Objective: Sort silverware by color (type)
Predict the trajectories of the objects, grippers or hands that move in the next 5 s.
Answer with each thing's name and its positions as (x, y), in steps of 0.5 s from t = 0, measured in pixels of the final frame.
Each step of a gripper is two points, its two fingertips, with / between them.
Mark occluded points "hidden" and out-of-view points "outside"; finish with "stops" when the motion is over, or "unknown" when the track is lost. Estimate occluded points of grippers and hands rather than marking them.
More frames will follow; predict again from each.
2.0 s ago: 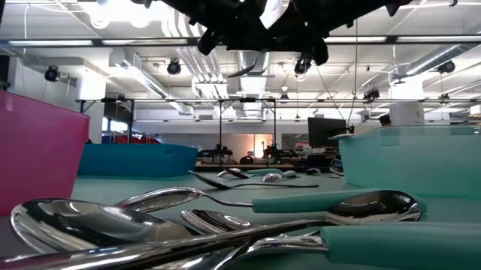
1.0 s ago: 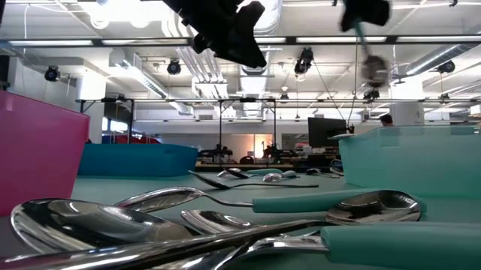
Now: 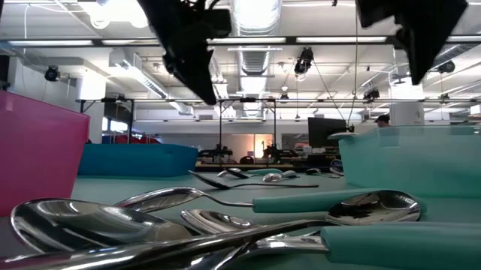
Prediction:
all-metal fork: (252, 184) (252, 184) (252, 184) (247, 176) (222, 140) (207, 118) hidden hidden hidden hidden hidden
robot's left gripper: (211, 103)/(213, 103) (237, 140)/(240, 138) (255, 179)/(259, 180) (246, 199)/(247, 200) (253, 156)/(253, 156) (153, 69)/(153, 69) outside outside outside outside outside
robot's right gripper: (420, 78)/(417, 84) (384, 66)/(381, 73) (386, 68)/(383, 75) (387, 69)/(383, 76) (387, 69)/(383, 76) (384, 72)/(379, 77) (383, 76)/(381, 80) (434, 61)/(432, 72) outside outside outside

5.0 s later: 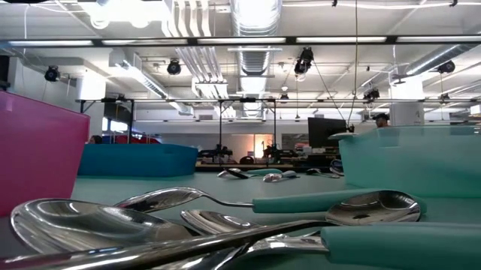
robot's left gripper: outside outside outside outside outside outside outside (191, 21)/(192, 21) (147, 98)/(148, 98) (146, 117)/(149, 118) (182, 99)/(182, 93)
robot's right gripper: outside outside outside outside outside outside outside outside (470, 16)/(461, 44) outside outside

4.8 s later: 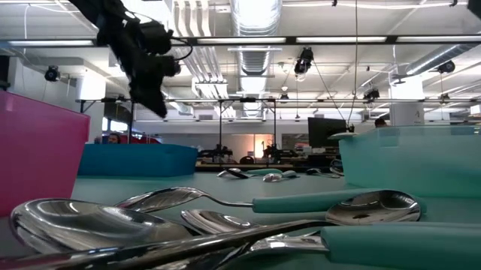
robot's left gripper: (164, 117)/(165, 113) (196, 83)/(196, 75) (213, 33)/(211, 24) outside (170, 32)/(167, 19) outside outside outside outside outside outside

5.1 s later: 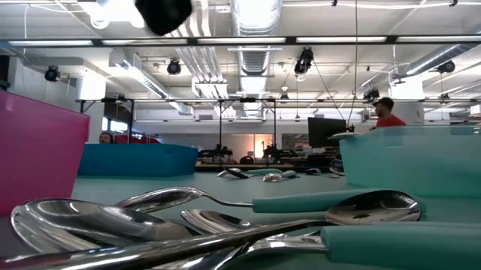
robot's right gripper: outside outside outside outside outside outside outside outside outside outside outside/(473, 22)

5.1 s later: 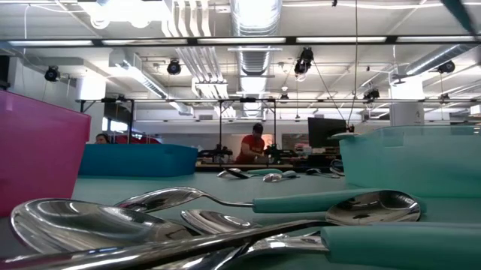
utensil with blue handle: (454, 8) hidden hidden hidden hidden hidden hidden (147, 134) hidden hidden hidden
robot's left gripper: outside outside outside outside outside outside (155, 99)/(154, 99) (146, 127)/(145, 130) (162, 120)/(162, 122) (169, 120)/(169, 120) (189, 111)/(188, 108)
robot's right gripper: outside outside outside outside outside outside (372, 41)/(373, 50) (410, 72)/(408, 79) (419, 124)/(420, 126) (379, 109)/(381, 112) (311, 119)/(309, 122)

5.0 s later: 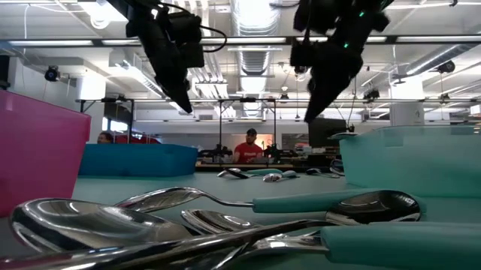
fork with grey-blue handle: (280, 176) (280, 176) (283, 176) (278, 156) (267, 121) (256, 87) (246, 61) (234, 46) (215, 117) (227, 162) (234, 175)
robot's left gripper: (189, 111)/(188, 108) (189, 110)/(188, 108) (188, 111)/(187, 108) (188, 111)/(186, 108) (185, 112)/(183, 109) (201, 110)/(200, 106) (243, 86)/(244, 84) (244, 71)/(245, 68) (246, 67)/(246, 64) (246, 71)/(246, 70) (218, 129)/(218, 128)
robot's right gripper: (311, 119)/(309, 122) (300, 171)/(288, 167) (298, 179)/(289, 178) (296, 176)/(293, 175) (292, 151)/(291, 151) (266, 93)/(265, 94) (249, 67)/(249, 67) (238, 49)/(238, 49) (236, 47)/(236, 47) (237, 47)/(237, 47) (256, 83)/(256, 83)

